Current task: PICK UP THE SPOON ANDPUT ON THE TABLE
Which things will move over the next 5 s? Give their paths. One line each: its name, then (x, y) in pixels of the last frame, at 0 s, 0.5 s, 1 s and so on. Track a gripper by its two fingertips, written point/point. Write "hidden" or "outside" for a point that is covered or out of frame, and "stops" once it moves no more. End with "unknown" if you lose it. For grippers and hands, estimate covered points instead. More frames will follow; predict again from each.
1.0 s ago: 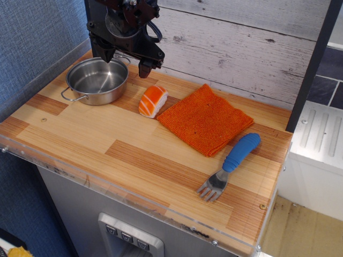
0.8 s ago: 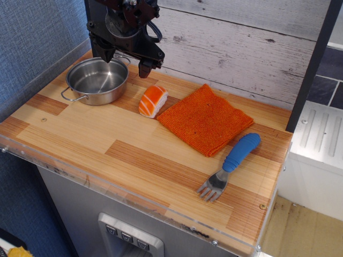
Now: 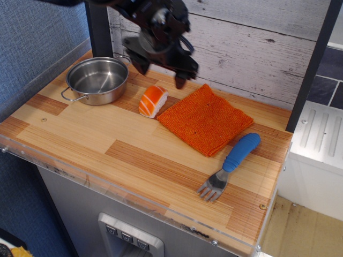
blue-handled metal fork: (231, 165) (231, 165) (231, 165) (231, 165) (230, 165) (230, 165) (229, 149) (209, 127) (183, 119) (152, 124) (125, 133)
black robot gripper: (143, 74)/(180, 88) (181, 98)/(218, 114) (219, 124)/(254, 143) (228, 139)/(257, 156) (236, 149)/(253, 160) (236, 148)/(253, 159) (234, 128)/(252, 139) (199, 104)/(224, 108) (159, 98)/(183, 93) (121, 112)/(145, 101) (96, 125)/(116, 113)

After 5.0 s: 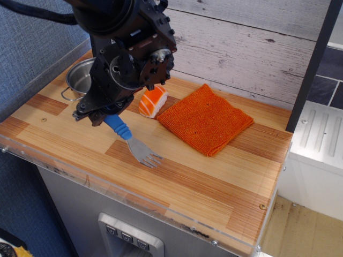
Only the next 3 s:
blue-handled metal fork: (125, 133) (113, 131) (119, 139) (117, 136) stops
black robot gripper: (96, 125)/(116, 113) (84, 126)/(105, 113) (93, 138)/(111, 125) (89, 139)/(112, 121) (91, 138)/(118, 119) (89, 102)/(122, 87) (88, 81)/(124, 69)

